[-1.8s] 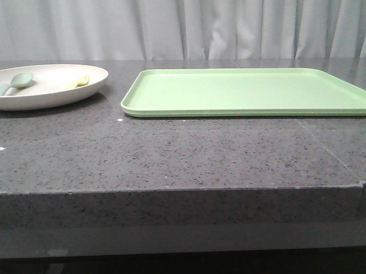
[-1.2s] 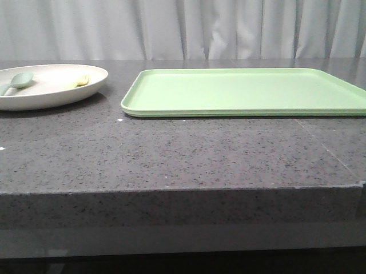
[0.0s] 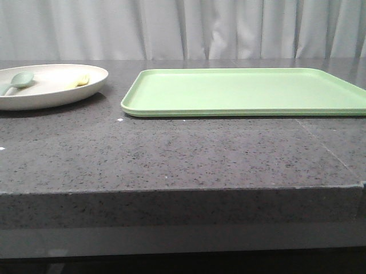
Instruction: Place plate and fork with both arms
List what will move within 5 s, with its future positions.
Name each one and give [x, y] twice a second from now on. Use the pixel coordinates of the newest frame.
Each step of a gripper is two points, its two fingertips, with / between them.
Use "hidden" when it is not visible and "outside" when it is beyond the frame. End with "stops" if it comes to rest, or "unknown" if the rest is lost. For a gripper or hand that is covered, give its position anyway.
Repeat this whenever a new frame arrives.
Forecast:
cream round plate: [45, 87] [45, 87] [45, 87] [45, 87] [45, 87] [45, 87] [45, 87] [45, 87] [46, 86] [68, 66] [120, 52]
yellow plastic fork: [75, 84] [75, 84] [75, 84] [75, 84] [75, 84] [75, 84] [75, 84] [75, 84] [76, 83] [102, 68] [155, 57]
pale green spoon: [13, 84] [13, 84] [13, 84] [13, 84] [13, 84] [13, 84] [13, 84] [13, 84] [13, 84] [42, 63] [96, 48]
robot's left gripper: outside outside outside outside outside outside outside outside outside outside [59, 45]/[60, 44]

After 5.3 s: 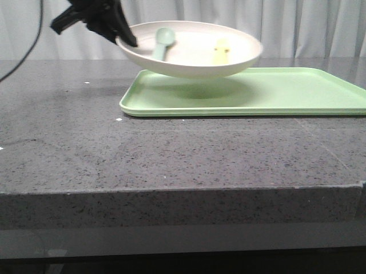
cream round plate: [189, 50] [221, 80] stops
yellow plastic fork: [220, 55] [249, 83] stops
pale green spoon: [162, 46] [191, 77] [190, 81] [194, 81] stops
robot's left gripper: [129, 44]/[130, 43] [159, 78]/[161, 77] [152, 82]/[168, 72] [148, 57]/[169, 46] [85, 6]/outside outside/[3, 28] outside stops
robot's right gripper: outside outside outside outside outside outside outside outside [252, 6]/[289, 10] [243, 37]/[278, 35] [237, 54]/[268, 53]

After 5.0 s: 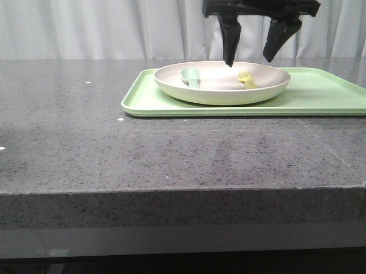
yellow plastic fork: [249, 85] [249, 85] [249, 85] [248, 85] [247, 85] [249, 82] [278, 51] [311, 47] [331, 77] [321, 88] [318, 90]
robot's right gripper: [236, 54]/[268, 53] [238, 65]/[261, 65] [241, 66]/[263, 66] [238, 73]/[260, 74] [241, 77]/[254, 78] [243, 77]/[252, 78] [255, 41]/[264, 42] [333, 27]/[344, 27] [322, 75]/[332, 75] [311, 79]/[329, 80] [311, 63]/[335, 63]

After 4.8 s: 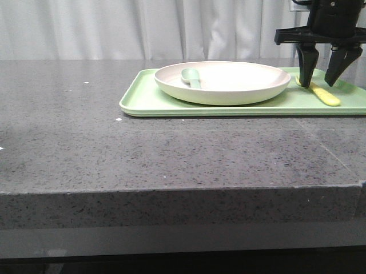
robot's right gripper: [308, 79]/[331, 79] outside outside outside outside outside outside stops

